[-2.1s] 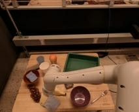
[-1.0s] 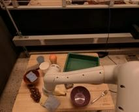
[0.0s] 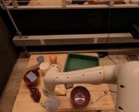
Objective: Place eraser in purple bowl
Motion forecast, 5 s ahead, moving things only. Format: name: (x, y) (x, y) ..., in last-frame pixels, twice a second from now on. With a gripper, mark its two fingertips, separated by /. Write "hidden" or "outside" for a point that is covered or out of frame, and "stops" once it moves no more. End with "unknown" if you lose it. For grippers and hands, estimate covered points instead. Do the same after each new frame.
robot's right gripper: (51, 89)/(43, 104) (50, 88)/(42, 103) (42, 78)/(32, 94) (25, 61)/(12, 76) (21, 55)/(6, 70) (24, 56)/(8, 69) (31, 60)/(13, 66) (31, 62)/(13, 65) (32, 64)/(14, 64) (34, 65)/(18, 60) (34, 65)/(18, 60)

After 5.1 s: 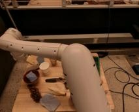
gray rectangular eraser: (33, 68) (33, 68) (33, 68) (33, 68) (33, 68) (33, 68) (33, 68) (32, 68) (31, 69) (29, 67) (27, 62)
robot's right gripper: (33, 64)/(17, 60) (34, 63)/(19, 58) (35, 64)/(22, 58) (36, 64)/(23, 59) (36, 67)/(24, 62) (36, 68)/(25, 63) (37, 68)/(26, 63) (37, 69)/(26, 65) (34, 69)/(29, 67) (30, 66)/(29, 66) (26, 58)/(25, 58)

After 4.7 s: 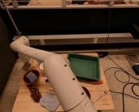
gray rectangular eraser: (28, 66) (26, 59) (37, 63) (52, 69) (68, 77) (77, 85) (78, 89) (74, 92) (77, 97) (77, 98) (74, 97)
robot's right gripper: (28, 63)/(27, 63) (26, 56)/(25, 56) (38, 60)/(37, 59) (52, 65)/(51, 65) (69, 72)/(68, 72) (83, 84)/(82, 83) (81, 85)/(80, 84) (73, 87)/(72, 86) (79, 92)/(77, 91) (83, 96)/(73, 89) (84, 97)/(71, 87)

